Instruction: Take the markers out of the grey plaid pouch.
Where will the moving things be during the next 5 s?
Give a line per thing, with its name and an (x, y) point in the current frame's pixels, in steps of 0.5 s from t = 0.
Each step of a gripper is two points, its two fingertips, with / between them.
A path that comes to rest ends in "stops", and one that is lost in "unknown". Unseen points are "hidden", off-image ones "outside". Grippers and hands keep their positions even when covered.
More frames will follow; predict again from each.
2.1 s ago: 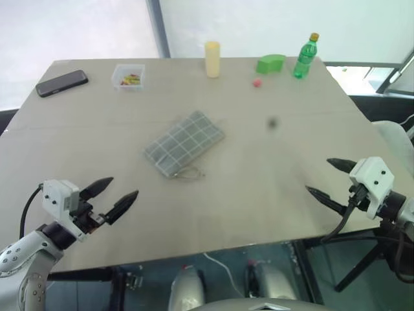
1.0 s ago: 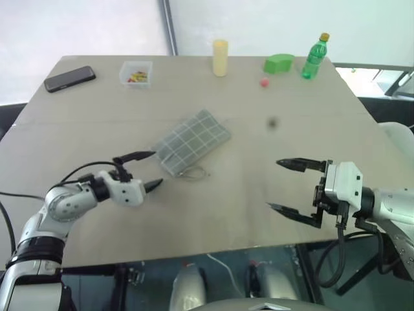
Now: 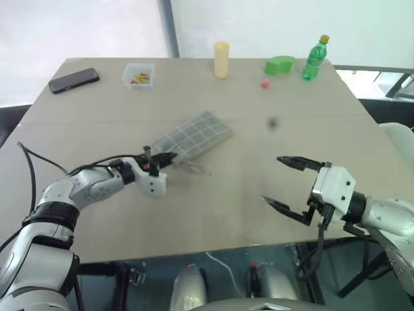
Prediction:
grey plaid pouch: (192, 139) (215, 137) (237, 142) (247, 143) (252, 144) (257, 148) (260, 144) (261, 142) (263, 158) (264, 174) (260, 168)
left gripper: (177, 154)/(175, 159) (194, 143)/(193, 147) (208, 140)/(209, 143) (214, 142)/(216, 145) (220, 144)/(222, 147) (226, 147)/(228, 149) (229, 144)/(231, 146) (231, 143)/(233, 145) (232, 155)/(234, 158) (234, 168)/(234, 170) (228, 170)/(230, 173)
right gripper: (277, 158)/(261, 196) (258, 146)/(240, 175) (239, 143)/(220, 165) (261, 136)/(247, 150) (304, 125)/(300, 132) (318, 127)/(318, 131) (297, 128)/(298, 132) (276, 132)/(277, 135) (265, 149)/(266, 154) (254, 167)/(254, 172) (246, 167)/(246, 173)

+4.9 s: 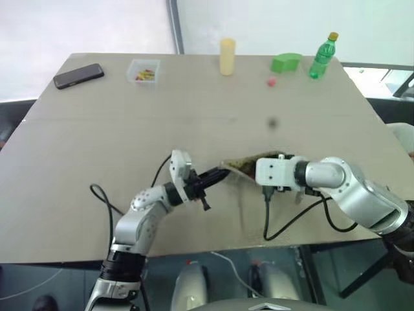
grey plaid pouch: (261, 168) (255, 166) (254, 161) (256, 157) (264, 163) (266, 180) (266, 179) (267, 172) (263, 187) stops
left gripper: (229, 169)/(230, 172) (225, 173)/(227, 176) (224, 169)/(226, 171) (226, 162)/(227, 165) (235, 167)/(236, 170) (234, 178)/(236, 181) (236, 178)/(237, 180) (238, 172)/(239, 174) (234, 182)/(235, 184) stops
right gripper: (247, 167)/(248, 172) (240, 170)/(241, 174) (241, 164)/(242, 168) (248, 155)/(250, 160) (258, 159)/(259, 163) (252, 176)/(253, 180) (255, 174)/(255, 178) (263, 165)/(263, 170) (253, 178)/(254, 183) (248, 180)/(248, 188) (249, 177)/(249, 187)

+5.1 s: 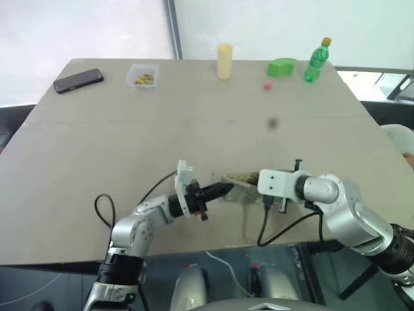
grey plaid pouch: (262, 188) (261, 182) (260, 180) (260, 176) (260, 174) (253, 169) (245, 166) (250, 164) (253, 146) (236, 145) (225, 142)
black marker with red cap: hidden hidden hidden hidden hidden hidden hidden hidden (267, 174) (290, 167) (307, 162)
left gripper: (234, 184)/(234, 186) (232, 176)/(232, 178) (230, 177)/(231, 179) (232, 178)/(233, 180) (232, 178)/(234, 180) (231, 178)/(232, 180) (228, 178)/(230, 180) (226, 171)/(228, 174) (221, 155)/(223, 157) (210, 159)/(212, 161) (203, 159)/(204, 162)
right gripper: (250, 177)/(249, 187) (255, 172)/(256, 177) (249, 176)/(250, 181) (245, 174)/(246, 181) (245, 172)/(246, 179) (240, 168)/(241, 177) (238, 168)/(239, 174) (251, 172)/(252, 177) (267, 171)/(265, 179) (289, 164)/(287, 170) (313, 151)/(307, 157)

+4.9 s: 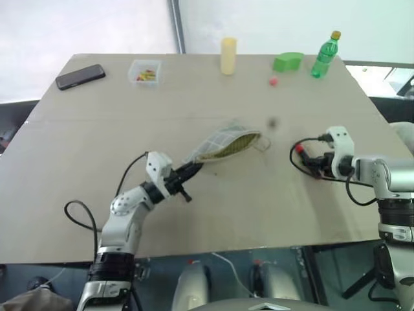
grey plaid pouch: (223, 143) (237, 137) (244, 167) (244, 166) (247, 169) (248, 162) (241, 157) (243, 157) (256, 157) (259, 159) (250, 152)
black marker with red cap: (308, 162) (305, 163) (303, 162) (305, 161) hidden (303, 161) (296, 160) hidden (305, 161) stops
green marker: hidden hidden hidden hidden hidden hidden hidden hidden hidden (263, 149) (275, 125)
left gripper: (201, 162)/(203, 165) (210, 148)/(210, 151) (217, 171)/(218, 173) (217, 170)/(218, 172) (221, 173)/(222, 175) (224, 172)/(225, 175) (221, 175)/(223, 178) (221, 174)/(223, 177) (226, 163)/(228, 166) (228, 162)/(230, 165) (218, 159)/(221, 162)
right gripper: (307, 159)/(305, 163) (336, 122)/(312, 133) (290, 124)/(270, 150) (257, 158)/(255, 165) (241, 164)/(242, 170) (232, 163)/(233, 173) (226, 162)/(227, 172) (231, 163)/(232, 169) (250, 159)/(251, 164) (257, 141)/(255, 148) (272, 114)/(268, 122)

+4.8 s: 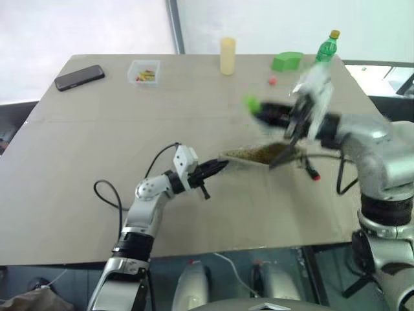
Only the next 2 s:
grey plaid pouch: (260, 156) (234, 145) (209, 139) (151, 156) (155, 158)
green marker: (259, 115) (299, 138) (321, 155) stops
left gripper: (226, 160)/(228, 163) (207, 158)/(209, 161) (186, 159)/(190, 162) (128, 177)/(134, 189) (137, 179)/(150, 194)
right gripper: (257, 105)/(254, 113) (294, 128)/(288, 135) (318, 146)/(306, 152) (325, 148)/(301, 167) (333, 160)/(310, 182)

